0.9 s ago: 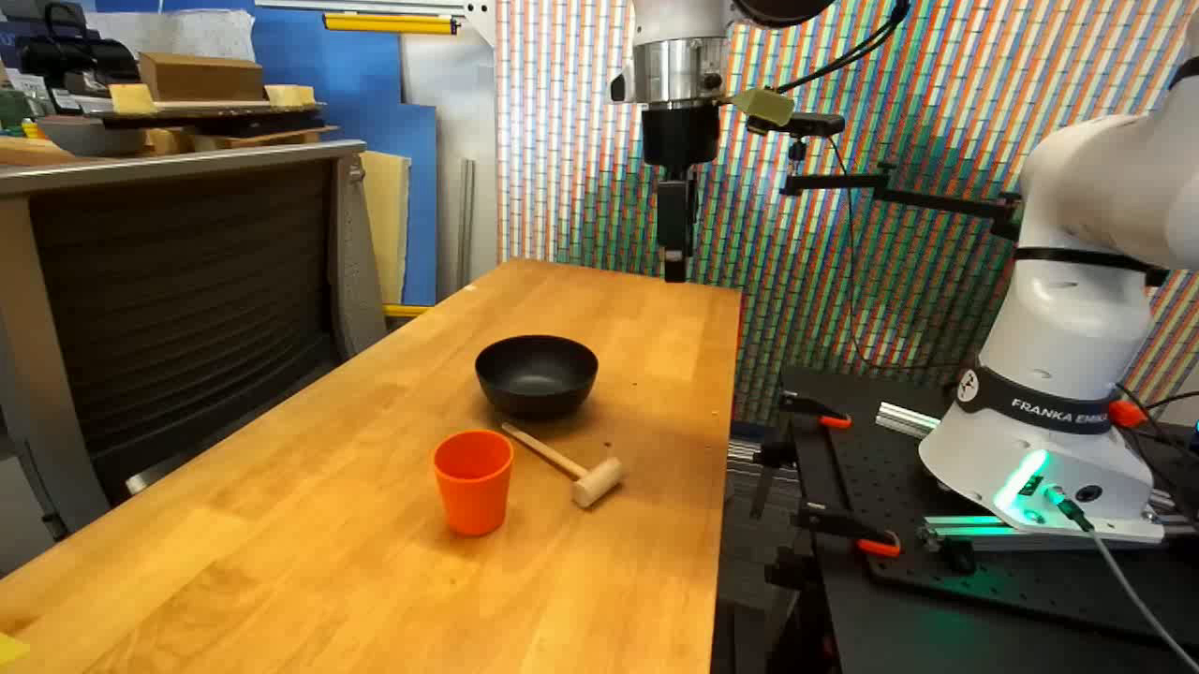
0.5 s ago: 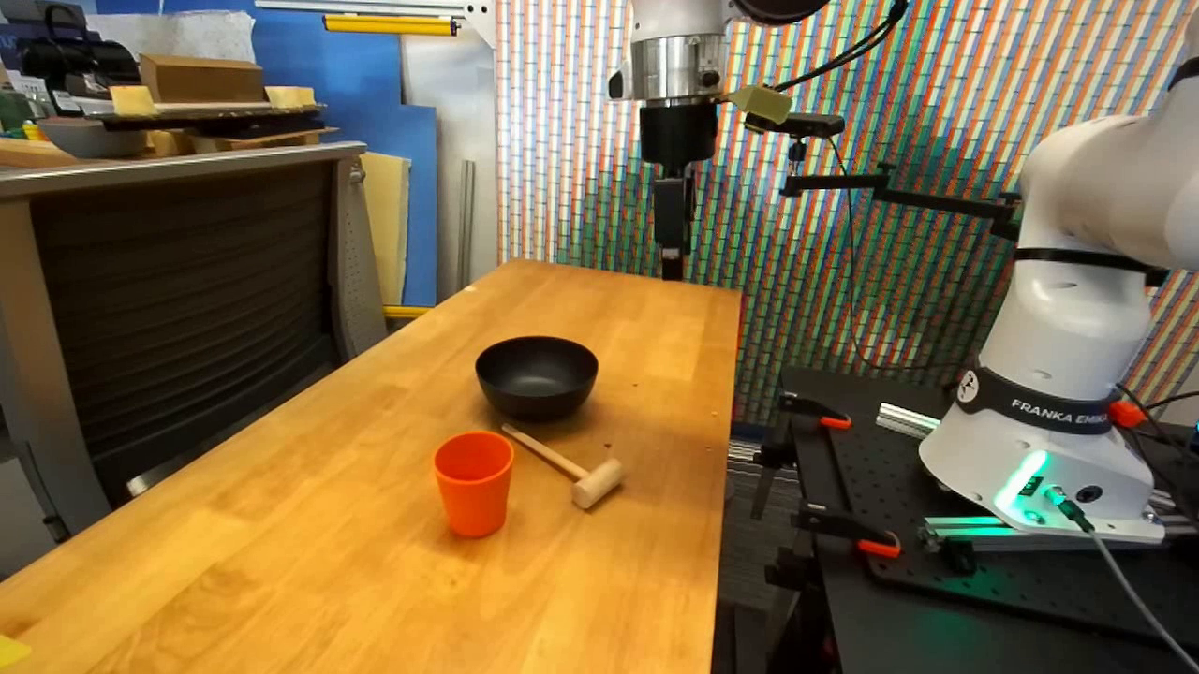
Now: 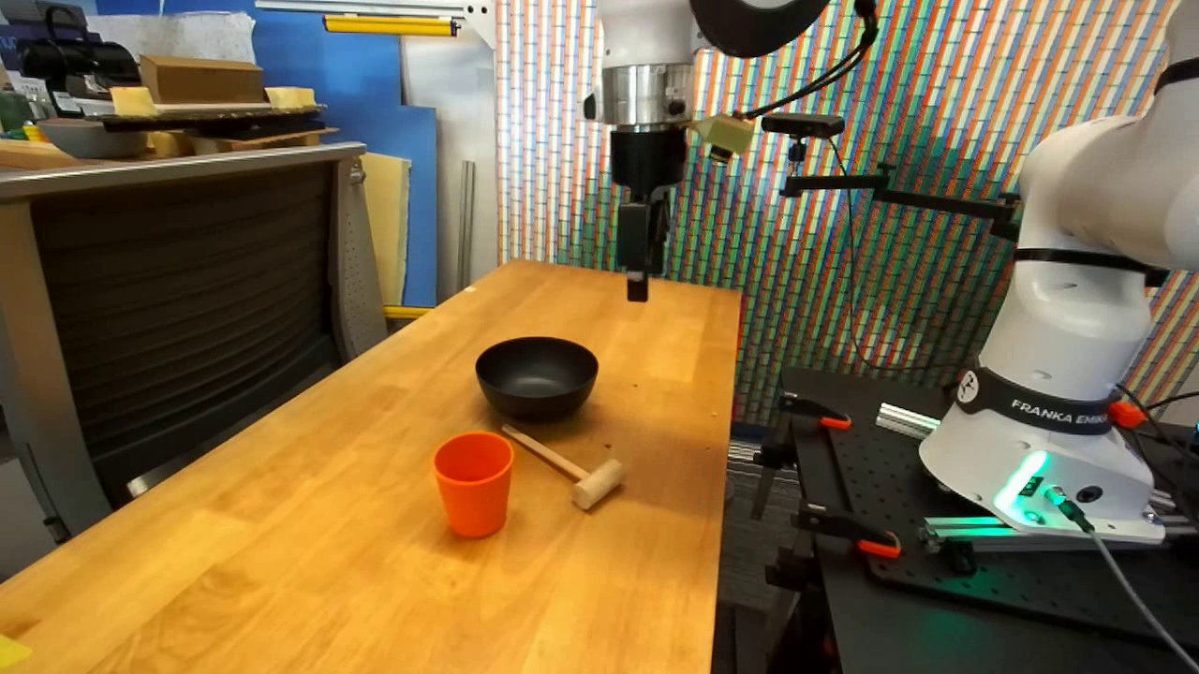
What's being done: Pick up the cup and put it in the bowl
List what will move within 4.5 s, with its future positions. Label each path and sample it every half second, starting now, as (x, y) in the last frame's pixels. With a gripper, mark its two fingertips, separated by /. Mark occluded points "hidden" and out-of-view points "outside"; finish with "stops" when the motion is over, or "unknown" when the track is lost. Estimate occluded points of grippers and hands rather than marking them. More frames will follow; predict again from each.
orange cup: (474, 483) (474, 483) (471, 482) (460, 473) (456, 443) (483, 379) (527, 329) (542, 358) (554, 369) (556, 369)
gripper: (655, 272)/(641, 298) (540, 338)/(517, 376) (475, 420)/(447, 467) (470, 453)/(453, 482) (465, 463)/(463, 466) (506, 366)/(504, 367) (562, 313)/(560, 314) (571, 360)/(569, 361) (573, 359)/(555, 370) (599, 297)/(571, 323)

